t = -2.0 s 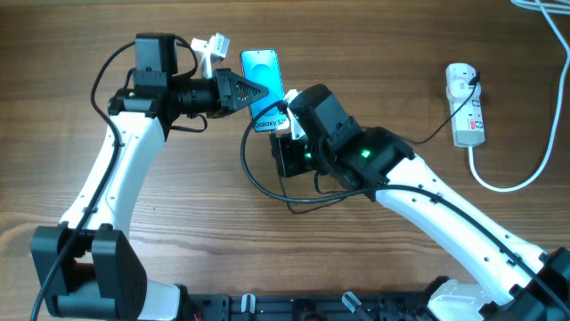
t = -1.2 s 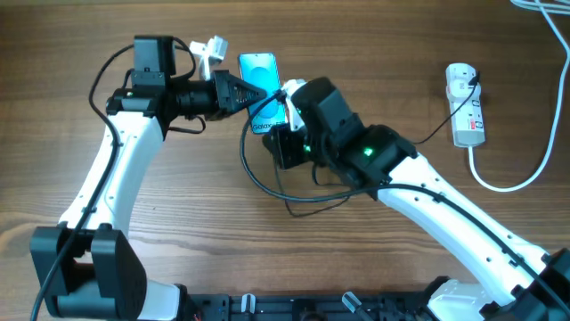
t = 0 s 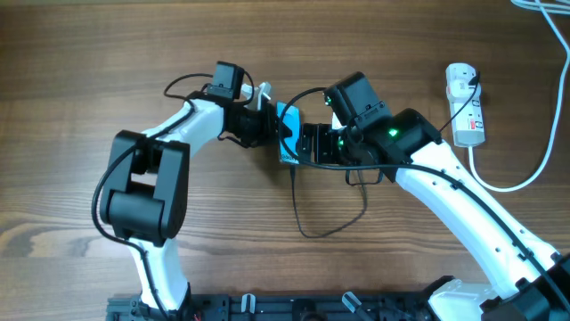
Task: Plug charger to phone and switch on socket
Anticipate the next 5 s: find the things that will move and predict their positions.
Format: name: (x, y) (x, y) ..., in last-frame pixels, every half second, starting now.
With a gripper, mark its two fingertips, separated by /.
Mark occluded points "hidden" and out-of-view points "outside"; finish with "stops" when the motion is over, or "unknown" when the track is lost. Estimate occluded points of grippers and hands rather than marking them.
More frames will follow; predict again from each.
blue-screen Galaxy phone: (289, 133) (298, 139) (296, 140) stops
robot's left gripper: (291, 135)/(292, 135) (299, 141)/(301, 140) (292, 141)/(299, 138) (285, 141)/(300, 136) (272, 142)/(296, 134) (184, 112)/(228, 99) (178, 109)/(223, 95) stops
robot's right gripper: (298, 147)/(342, 149) (298, 147)/(342, 148) (299, 149)/(343, 150) (302, 158)/(346, 160) (310, 159)/(355, 161) (408, 121)/(448, 144) (505, 71)/(542, 107) (502, 99)/(530, 132) (489, 99)/(516, 131) (478, 103)/(505, 133) (482, 113)/(511, 146)

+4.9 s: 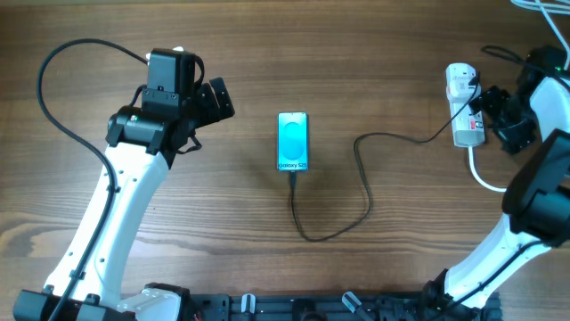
robot's right gripper: (475, 116)/(503, 147) (483, 103)/(525, 141) (441, 167)/(489, 193) (423, 157)/(471, 178) (447, 204)/(507, 205) (401, 179)/(450, 167) (396, 169)/(445, 156) (403, 166)/(451, 161) stops

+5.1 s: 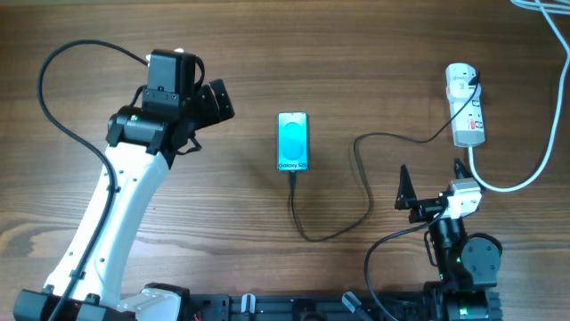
robot's left gripper: (177, 112)/(222, 98) (170, 127)/(217, 120) (168, 149)/(218, 155) (154, 163)/(203, 166) (150, 174)/(195, 169) (145, 171)/(190, 166) (137, 172)/(182, 165) (134, 164)/(183, 160) (141, 172)/(188, 168) stops

